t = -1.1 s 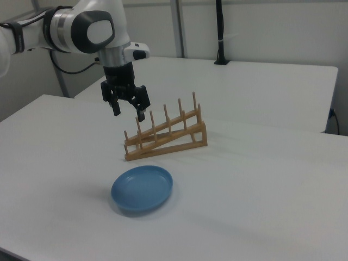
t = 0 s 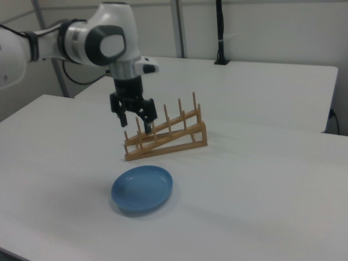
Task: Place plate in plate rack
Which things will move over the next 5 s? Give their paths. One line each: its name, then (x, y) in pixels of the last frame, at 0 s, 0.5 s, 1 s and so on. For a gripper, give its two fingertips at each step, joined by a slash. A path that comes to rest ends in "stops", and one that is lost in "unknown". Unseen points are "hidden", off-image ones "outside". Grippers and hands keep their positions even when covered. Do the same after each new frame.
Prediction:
blue plate: (142, 188) (142, 188) (142, 188) (141, 188) (140, 188) (143, 184) (169, 152) (186, 119) (191, 92) (192, 84) (191, 84)
gripper: (147, 131)/(125, 125) (175, 156)/(151, 153) (184, 175)/(161, 174) (177, 186)/(162, 185) (172, 186)/(168, 186) (173, 184)/(170, 184) (201, 143)/(199, 143) (221, 93)/(219, 94) (209, 67)/(207, 68) (202, 53)/(201, 54) (196, 59)/(196, 60)

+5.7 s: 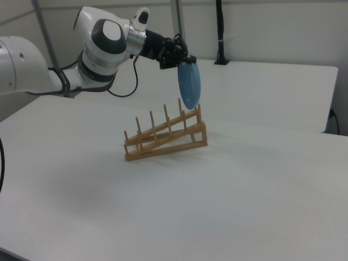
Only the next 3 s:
blue plate: (189, 84) (189, 88) (189, 92) (189, 96) (189, 98) stops
gripper: (195, 60)/(195, 62) (196, 67)/(195, 68) (195, 70)/(194, 72) (195, 75)/(194, 76) (192, 78)/(191, 79) (188, 69)/(176, 83) (158, 80)/(143, 78)

